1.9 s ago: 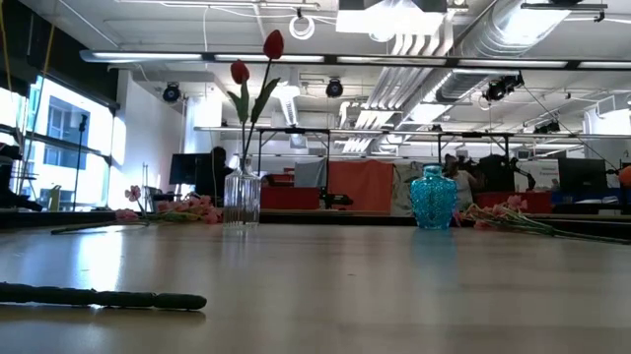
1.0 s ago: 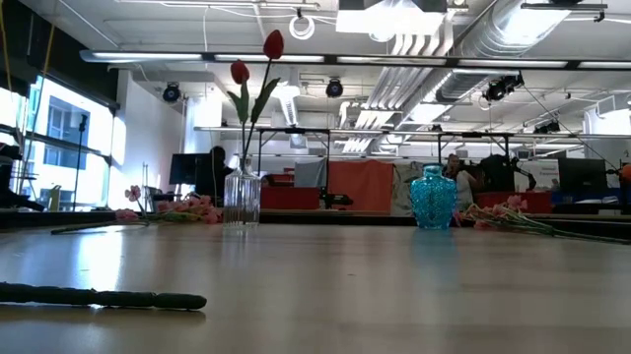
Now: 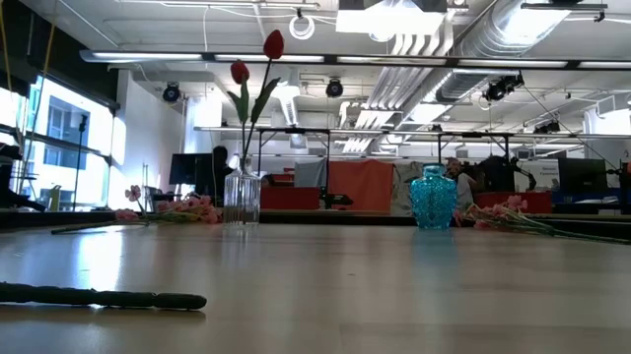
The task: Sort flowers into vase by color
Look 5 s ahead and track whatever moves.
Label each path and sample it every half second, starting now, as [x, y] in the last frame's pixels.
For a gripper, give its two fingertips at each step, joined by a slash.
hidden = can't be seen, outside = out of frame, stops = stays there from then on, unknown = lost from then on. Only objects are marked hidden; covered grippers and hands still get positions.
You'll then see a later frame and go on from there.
red tulip: hidden hidden hidden hidden hidden [242, 3] [234, 16] [224, 32] [227, 51] [244, 70] [248, 87]
robot's left gripper: outside outside outside outside outside outside outside outside [239, 8]/[239, 8] [251, 33]/[251, 33] [257, 42]/[257, 42]

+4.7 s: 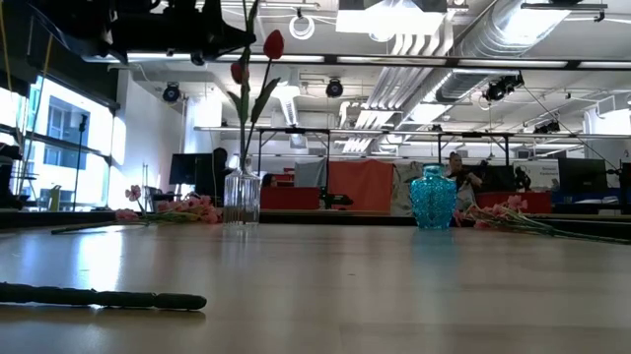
red tulip: [248, 77] [247, 93] [244, 105] [248, 102] [269, 110] stops
pink flower bunch: [519, 218] [519, 218] [519, 218] [519, 218] [519, 218] [519, 218] [519, 218] [519, 218] [519, 220] [512, 189] [471, 52]
robot's left gripper: [255, 40]/[255, 40] [258, 56]/[259, 54] [242, 64]/[248, 54] [210, 55]/[216, 39] [200, 29]/[203, 8] [209, 33]/[213, 11] outside outside outside stops
robot's right gripper: outside outside outside outside outside [510, 167]/[542, 166] [516, 215]/[553, 212] [513, 231]/[546, 227] [524, 241]/[537, 239] [547, 208]/[548, 208] [459, 56]/[459, 56]

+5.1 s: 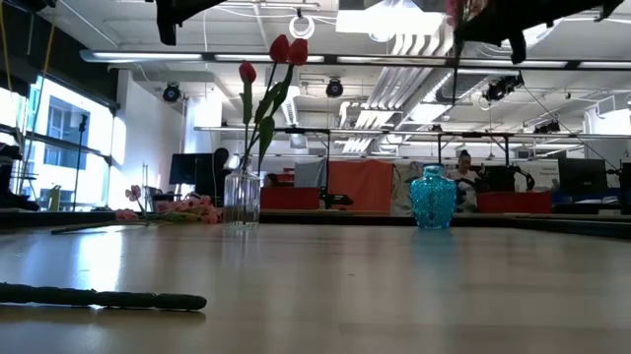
pink flower bunch: [461, 20] [442, 42] [423, 65] [413, 80] [415, 85] [411, 110] [409, 106] stops
robot's left gripper: outside outside outside outside outside outside outside [205, 67]/[217, 48] [137, 159]/[152, 165] [140, 204]/[158, 208] [141, 210]/[160, 211]
robot's right gripper: [453, 39]/[453, 39] [427, 81]/[428, 81] [413, 96]/[413, 96] [418, 95]/[418, 95] [425, 112]/[427, 112] [412, 102]/[426, 109] [428, 87]/[443, 96] [449, 27]/[455, 52] outside outside outside

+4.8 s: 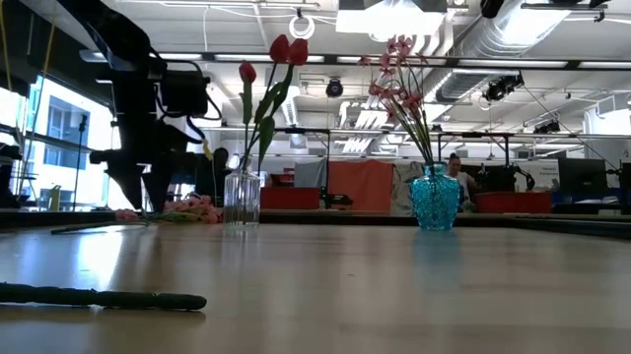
pink flower bunch: [163, 212] [163, 212] [163, 212] [166, 172] [167, 88] [170, 24] hidden hidden hidden hidden hidden
robot's left gripper: [140, 208]/[158, 211] [129, 218]/[148, 220] [136, 226]/[146, 226] [147, 200]/[147, 200] [166, 111]/[166, 111] outside outside outside outside outside outside

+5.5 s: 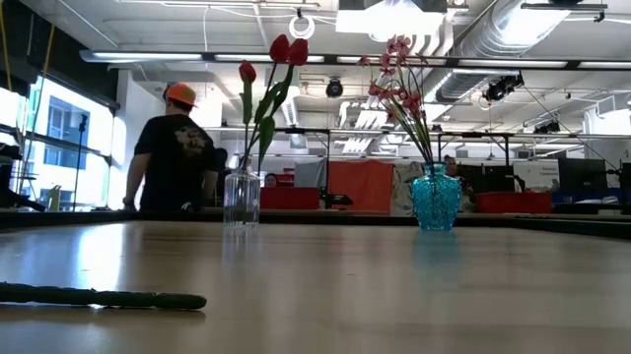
pink flower bunch: hidden hidden hidden [483, 40] [472, 46] [461, 52] [452, 58] [443, 63] [435, 69] [432, 100] [438, 100]
robot's right gripper: outside outside outside [460, 28]/[460, 28] [461, 45]/[461, 45] [446, 70]/[446, 70] [439, 68]/[439, 68] [427, 81]/[427, 81] [423, 90]/[425, 91] [415, 91]/[430, 102] [444, 84]/[461, 97]

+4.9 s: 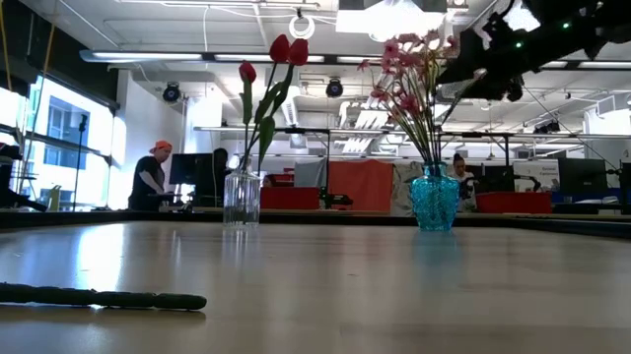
pink flower bunch: [436, 100] [445, 100] stops
pink flowers with thick green stem: [99, 297] [99, 297] [99, 297] [99, 297] [99, 297] [99, 297] [99, 297] [102, 293] [110, 283] [39, 64] hidden
robot's right gripper: [436, 83]/[454, 96] [472, 57]/[488, 73] outside/[504, 8] outside/[485, 13] outside outside outside outside outside outside outside

